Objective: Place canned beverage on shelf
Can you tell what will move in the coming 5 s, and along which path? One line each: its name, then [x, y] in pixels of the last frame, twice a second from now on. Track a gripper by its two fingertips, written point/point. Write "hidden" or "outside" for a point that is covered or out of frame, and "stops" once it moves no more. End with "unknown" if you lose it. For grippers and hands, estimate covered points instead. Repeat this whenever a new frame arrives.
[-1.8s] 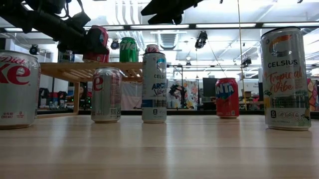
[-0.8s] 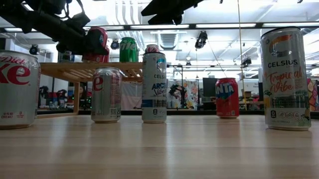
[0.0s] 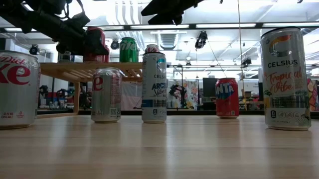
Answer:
robot's left gripper: [96, 55]/[107, 54] [95, 54]/[107, 53] [95, 50]/[107, 49] [97, 36]/[109, 35] [96, 23]/[107, 21] [103, 7]/[109, 1] [93, 27]/[94, 27] [94, 35]/[94, 35] [96, 37]/[96, 37] [94, 36]/[94, 36] [97, 36]/[97, 36]
robot's right gripper: [142, 15]/[148, 23] [143, 16]/[148, 24] [143, 15]/[148, 24] [143, 15]/[148, 24] [143, 15]/[148, 23] [143, 15]/[148, 23] [143, 15]/[148, 23] [143, 15]/[148, 23] [143, 16]/[149, 24] [144, 18]/[149, 25] [147, 23]/[151, 29]

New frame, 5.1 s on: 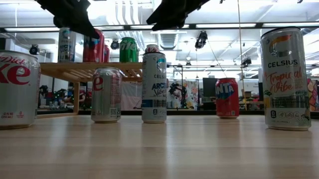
robot's left gripper: [98, 38]/[98, 38] [95, 37]/[95, 37] [94, 38]/[94, 38] [97, 42]/[97, 42] [96, 42]/[96, 42] [95, 43]/[95, 43] [98, 45]/[98, 45] [94, 44]/[94, 44] stops

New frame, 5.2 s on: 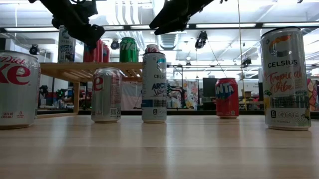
robot's left gripper: [94, 46]/[94, 46] [96, 42]/[96, 42] [87, 31]/[87, 31] [89, 29]/[89, 29] [93, 39]/[93, 39] [96, 40]/[96, 40] [97, 42]/[97, 42] [100, 25]/[100, 25] [97, 21]/[97, 21] [97, 25]/[97, 25] [100, 13]/[100, 13]
robot's right gripper: [150, 27]/[154, 34] [151, 29]/[155, 36] [151, 30]/[155, 36] [151, 29]/[154, 35] [151, 30]/[154, 35] [151, 30]/[154, 35] [151, 30]/[155, 36] [151, 30]/[155, 36] [151, 29]/[155, 36] [151, 29]/[155, 36] [140, 2]/[146, 12]

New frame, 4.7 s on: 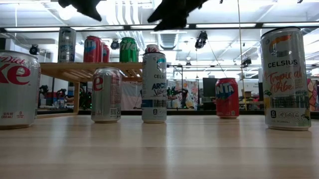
robot's left gripper: [100, 20]/[100, 20] [96, 13]/[96, 13] [91, 12]/[91, 12] [98, 17]/[98, 17] [93, 22]/[93, 22] [94, 33]/[94, 33] [92, 34]/[92, 34] [91, 38]/[91, 38] [93, 37]/[93, 37] [92, 36]/[92, 36] [79, 26]/[79, 26]
robot's right gripper: [148, 20]/[153, 29] outside/[139, 8] outside [134, 6]/[134, 6] [148, 7]/[148, 7] [152, 9]/[152, 9] [152, 10]/[153, 10] stops

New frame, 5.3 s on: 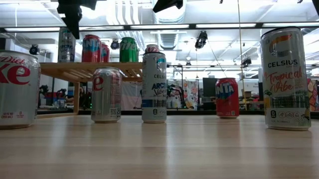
robot's left gripper: [76, 39]/[76, 39] [82, 41]/[82, 41] [80, 38]/[80, 38] [100, 12]/[100, 12] outside outside outside stops
robot's right gripper: [154, 12]/[154, 12] [154, 12]/[154, 12] [155, 16]/[155, 16] [156, 28]/[157, 28] [161, 39]/[161, 39] [167, 44]/[167, 44] [168, 41]/[168, 43] [163, 40]/[165, 46] [156, 45]/[161, 51] [154, 57]/[159, 61] [150, 62]/[155, 66]

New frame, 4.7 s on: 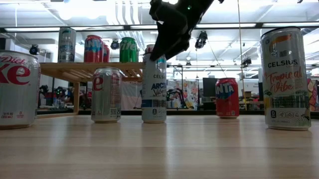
Celsius Arctic Vibe can: [154, 88] [153, 88] [155, 88] [151, 61] [148, 35] [144, 14] [140, 11] [128, 9] [105, 11] [86, 23] [78, 27]
robot's left gripper: outside outside outside [125, 11]/[126, 6] [132, 24]/[131, 15] [136, 24]/[139, 15] [137, 23]/[141, 16] [133, 17]/[136, 13] [103, 24]/[106, 19] [85, 34]/[89, 30] [77, 39]/[82, 36]
robot's right gripper: [153, 60]/[158, 64] [150, 63]/[155, 67] [152, 60]/[156, 63] [157, 14]/[160, 23] outside/[159, 4] outside outside outside outside stops

